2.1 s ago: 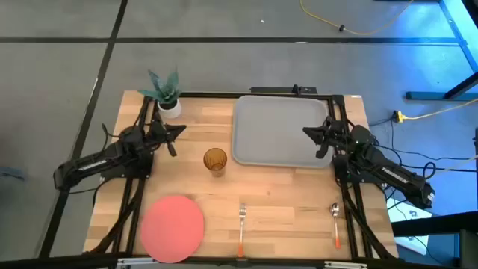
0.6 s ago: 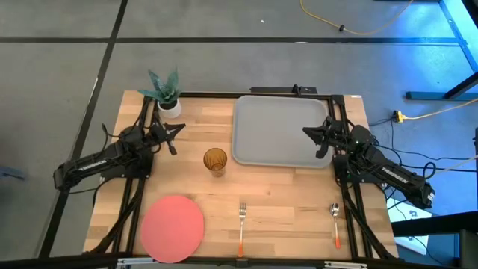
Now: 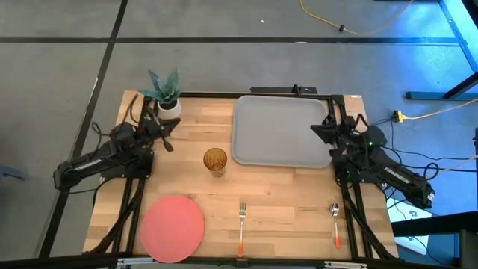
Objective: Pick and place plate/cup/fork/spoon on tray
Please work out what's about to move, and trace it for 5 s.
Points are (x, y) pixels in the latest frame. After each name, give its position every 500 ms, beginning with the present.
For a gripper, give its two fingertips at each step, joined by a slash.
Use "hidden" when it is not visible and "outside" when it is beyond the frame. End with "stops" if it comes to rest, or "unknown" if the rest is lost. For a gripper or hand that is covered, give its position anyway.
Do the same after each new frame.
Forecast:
amber cup: (216, 161) (216, 161) (216, 161) (216, 161) (216, 161) (216, 161) (216, 161) (216, 161) (216, 161) (217, 161) (221, 151)
robot's right gripper: (312, 126)/(312, 126) (317, 116)/(317, 116) (289, 118)/(289, 118) (255, 127)/(255, 127) (231, 136)/(232, 132) (216, 149)/(218, 144) (216, 150)/(217, 145) (218, 150)/(219, 145) (217, 150)/(219, 146) (218, 151)/(219, 148) (224, 141)/(224, 140)

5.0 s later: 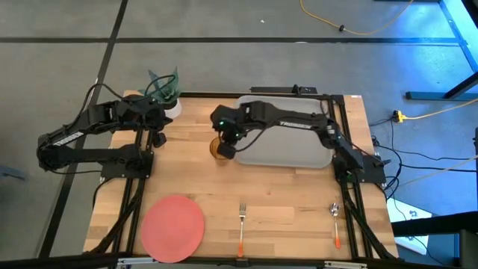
amber cup: (221, 150) (250, 127) (273, 106) (295, 103) (307, 105) stops
robot's left gripper: (173, 121)/(173, 121) (173, 121)/(173, 121) (174, 121)/(174, 121) (174, 116)/(174, 116) (177, 117)/(177, 117) (184, 118)/(184, 118) (188, 116)/(188, 116) stops
robot's right gripper: (224, 139)/(224, 139) (259, 116)/(259, 115) (278, 92)/(279, 92) (303, 95)/(303, 95) (317, 99)/(318, 99) (317, 102)/(318, 103) (316, 104)/(319, 104) (314, 102)/(318, 102) (320, 96)/(325, 96) (313, 109)/(314, 109) (297, 132)/(297, 132)

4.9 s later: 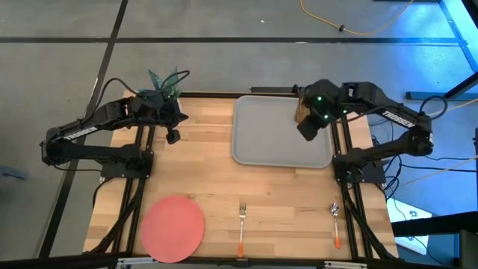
pink plate: (172, 229) (172, 229) (172, 229) (172, 229) (172, 229) (172, 229) (172, 229) (176, 230) (175, 235) (183, 231) (196, 217)
robot's left gripper: (188, 117)/(188, 117) (181, 145)/(181, 145) (178, 158)/(178, 159) (172, 173)/(170, 176) (176, 185)/(174, 188) (177, 191)/(176, 194) (174, 195)/(173, 198) (174, 202)/(172, 204) (173, 203)/(172, 204) (178, 205)/(178, 205) (189, 190)/(189, 190)
robot's right gripper: (300, 129)/(300, 129) (286, 138)/(286, 138) (284, 138)/(284, 138) (281, 140)/(281, 139) (280, 141)/(280, 140) (280, 141)/(280, 140) (280, 141)/(280, 140) (280, 141)/(280, 141) (280, 141)/(280, 141) (280, 140)/(281, 140) (282, 137)/(282, 137)

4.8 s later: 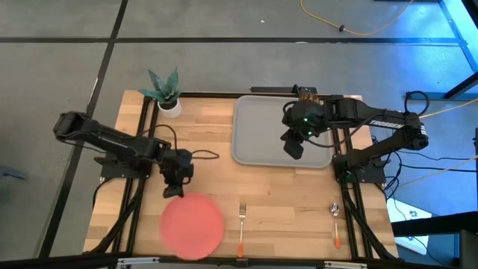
pink plate: (191, 226) (204, 204) (222, 177) (253, 153) (263, 144) (268, 138) stops
robot's left gripper: (183, 197)/(183, 197) (193, 176)/(193, 176) (204, 154)/(204, 154) (236, 129)/(236, 129) (258, 112)/(258, 112) (257, 116)/(257, 116) (257, 115)/(257, 116) (255, 111)/(255, 112) (260, 111)/(260, 111) (261, 110)/(262, 113) (244, 116)/(244, 116)
robot's right gripper: (281, 139)/(281, 139) (285, 135)/(285, 134) (288, 135)/(288, 135) (299, 126)/(299, 126) (300, 126)/(300, 126) (301, 126)/(301, 126) (300, 126)/(301, 126) (300, 126)/(301, 126) (300, 126)/(301, 126) (300, 126)/(301, 126) (312, 122)/(312, 122)

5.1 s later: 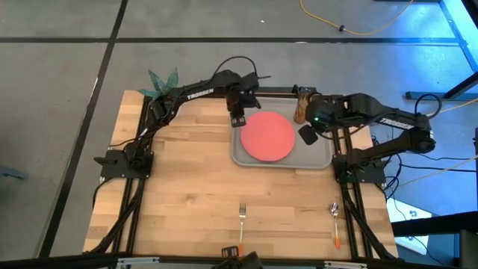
amber cup: (305, 107) (305, 107) (305, 107) (305, 107) (305, 107) (299, 109) (291, 112) (281, 116) stops
pink plate: (267, 136) (267, 136) (267, 136) (267, 136) (267, 136) (262, 138) (254, 142) (246, 148) (245, 154) (245, 156) (243, 149)
grey tray: (281, 133) (281, 133) (281, 133) (281, 133) (281, 133) (275, 135) (267, 139) (259, 143) stops
robot's left gripper: (239, 119)/(239, 119) (236, 130)/(236, 130) (235, 132)/(235, 132) (239, 134)/(239, 134) (237, 134)/(237, 134) (230, 137)/(230, 137) (222, 144)/(222, 144) (215, 148)/(215, 148) (211, 156)/(211, 156) (210, 151)/(210, 151) (213, 137)/(213, 137)
robot's right gripper: (312, 126)/(312, 125) (311, 145)/(311, 145) (310, 147)/(310, 147) (307, 147)/(307, 147) (306, 146)/(306, 146) (303, 149)/(303, 149) (301, 151)/(301, 151) (295, 151)/(295, 150) (296, 139)/(296, 139) (299, 135)/(299, 134) (299, 141)/(299, 141)

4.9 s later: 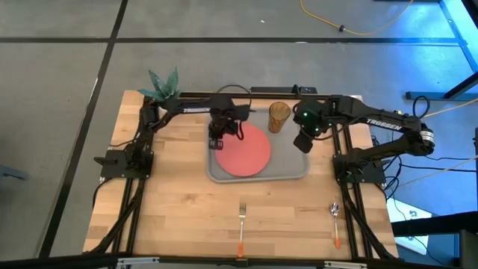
amber cup: (279, 117) (279, 117) (279, 118) (278, 120) (278, 123) (278, 123) (278, 123) (278, 123) (283, 122) (289, 120) (290, 120)
robot's left gripper: (213, 140)/(213, 140) (214, 128)/(214, 128) (213, 121)/(213, 121) stops
robot's right gripper: (299, 137)/(299, 137) (296, 157)/(296, 157) (296, 169)/(296, 169) (290, 179)/(290, 179) (291, 169)/(291, 169) (290, 124)/(292, 122) (288, 108)/(292, 106) (284, 113)/(288, 110) (288, 114)/(289, 114) (295, 112)/(296, 112) (294, 113)/(297, 110)

